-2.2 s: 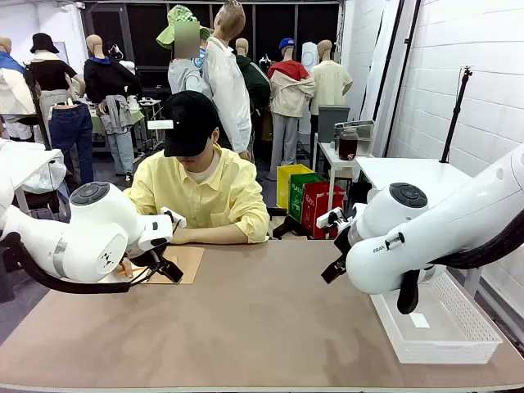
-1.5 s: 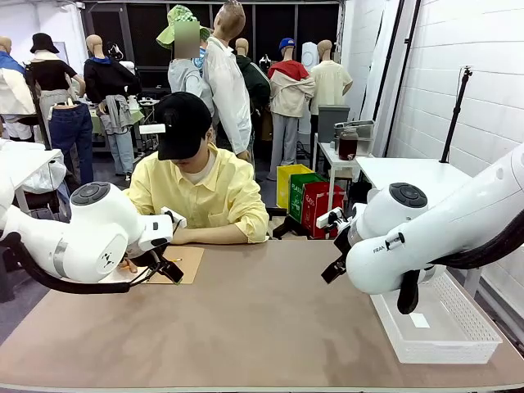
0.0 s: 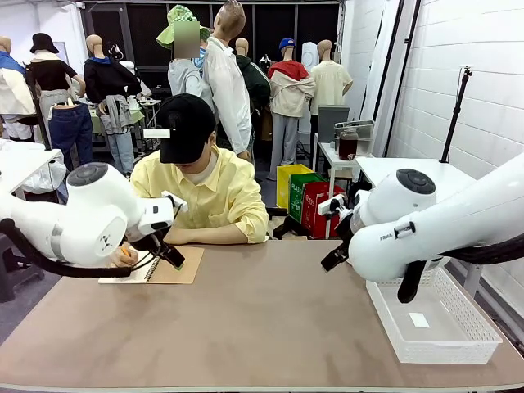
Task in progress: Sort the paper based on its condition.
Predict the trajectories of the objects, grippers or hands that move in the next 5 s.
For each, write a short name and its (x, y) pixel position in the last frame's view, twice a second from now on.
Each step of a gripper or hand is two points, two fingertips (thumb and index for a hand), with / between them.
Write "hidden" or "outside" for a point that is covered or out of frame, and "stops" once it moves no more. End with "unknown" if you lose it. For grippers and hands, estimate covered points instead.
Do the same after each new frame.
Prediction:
hand on the left: (135, 259)/(133, 264) (135, 260)/(136, 264) (134, 260)/(134, 263) (142, 249)/(141, 254) (143, 252)/(141, 256) (140, 253)/(137, 258) (136, 251)/(133, 257) (136, 256)/(133, 262) (138, 265)/(135, 269) stops
hand on the right: (163, 235)/(156, 239) (163, 234)/(156, 238) (155, 243)/(146, 254) (151, 246)/(141, 260) (151, 247)/(142, 260) (154, 245)/(144, 259) (151, 248)/(140, 260) (151, 248)/(139, 264) (153, 246)/(141, 268) stops
robot's left gripper: (188, 270)/(166, 255) (183, 247)/(159, 233) (178, 229)/(153, 215) (177, 229)/(152, 215) (174, 223)/(148, 209) (170, 221)/(143, 208) stops
robot's right gripper: (349, 255)/(326, 269) (351, 227)/(327, 242) (352, 213)/(329, 229) (350, 211)/(327, 227) (339, 200)/(318, 214) (333, 202)/(313, 215) stops

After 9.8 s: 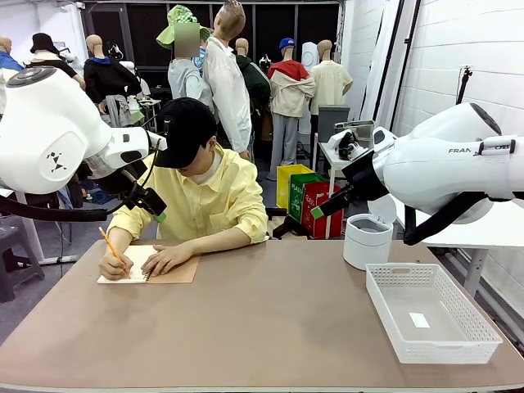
orange pencil: (114, 252) (115, 251) (109, 251) (103, 252) (107, 253) (107, 253) (105, 252) (103, 251) stops
hand on the left: (130, 265)/(126, 271) (130, 265)/(126, 271) (125, 265)/(121, 271) (119, 264)/(116, 272) (123, 264)/(121, 271) (123, 263)/(121, 271) (120, 263)/(118, 271) (118, 263)/(115, 271) stops

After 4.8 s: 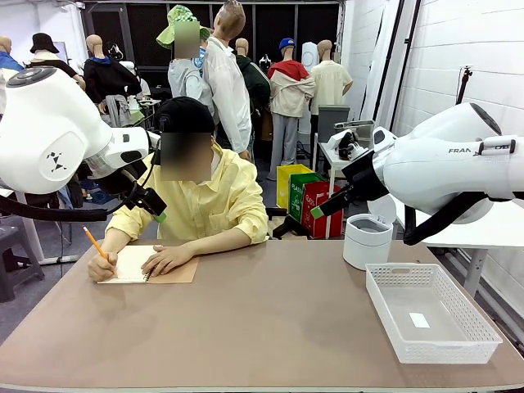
orange pencil: (100, 251) (98, 251) (96, 251) (95, 251) (95, 251) (93, 251) (92, 250) (91, 248) (139, 246) (182, 256) (215, 267)
hand on the left: (115, 263)/(113, 271) (113, 263)/(110, 271) (111, 264)/(108, 272) (110, 263)/(107, 271) (110, 263)/(106, 271) (108, 263)/(104, 272) (107, 263)/(102, 271) (103, 262)/(98, 271) (132, 250)/(138, 257) (140, 259)/(141, 269) (143, 269)/(137, 281)
hand on the right: (154, 246)/(141, 269) (154, 246)/(141, 269) (154, 246)/(141, 269) (154, 246)/(141, 269) (154, 246)/(141, 269) (154, 246)/(141, 269) (154, 246)/(141, 269) (154, 246)/(141, 269) (157, 240)/(153, 251) (185, 251)/(187, 255) (212, 262)/(219, 264)

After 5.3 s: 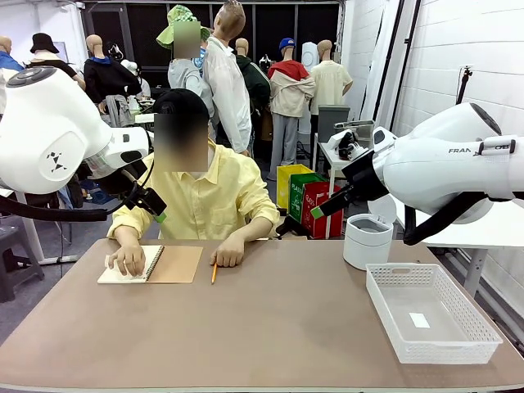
white sheet of paper: (131, 263) (132, 262) (136, 260) (138, 259) (151, 246) (165, 234) (172, 228) (174, 226) (180, 226) (186, 228) (192, 231)
hand on the left: (143, 264)/(139, 274) (145, 266)/(139, 276) (146, 264)/(130, 274) (150, 262)/(139, 273) (177, 244)/(167, 255) (191, 229)/(184, 240) (189, 219)/(186, 229) (178, 214)/(177, 220) (180, 217)/(183, 221) (187, 218)/(191, 224) (194, 220)/(198, 227)
hand on the right: (211, 263)/(219, 264) (169, 257)/(164, 273) (161, 256)/(154, 274) (161, 256)/(154, 274) (164, 259)/(156, 275) (164, 259)/(156, 275) (172, 244)/(163, 258) (185, 219)/(175, 229) (201, 228)/(193, 236) stops

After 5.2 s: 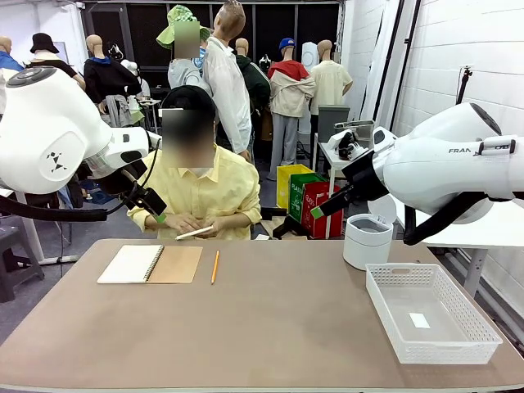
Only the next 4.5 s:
white sheet of paper: (194, 233) (192, 220) (185, 217) (182, 218) (180, 217) (178, 216) (177, 215) (177, 214) (175, 213) (177, 217)
hand on the left: (196, 221)/(201, 228) (187, 215)/(192, 228) (178, 215)/(187, 224) (177, 216)/(182, 224) (176, 214)/(184, 222) (175, 211)/(186, 220) (174, 210)/(185, 218) (174, 210)/(181, 217) (171, 209)/(175, 216) (170, 214)/(169, 224)
hand on the right: (201, 223)/(195, 234) (195, 216)/(188, 221) (192, 213)/(187, 218) (186, 211)/(173, 220) (184, 210)/(172, 218) (184, 210)/(174, 214) (183, 210)/(173, 215) (182, 209)/(169, 218) (180, 208)/(165, 220) (181, 211)/(171, 221)

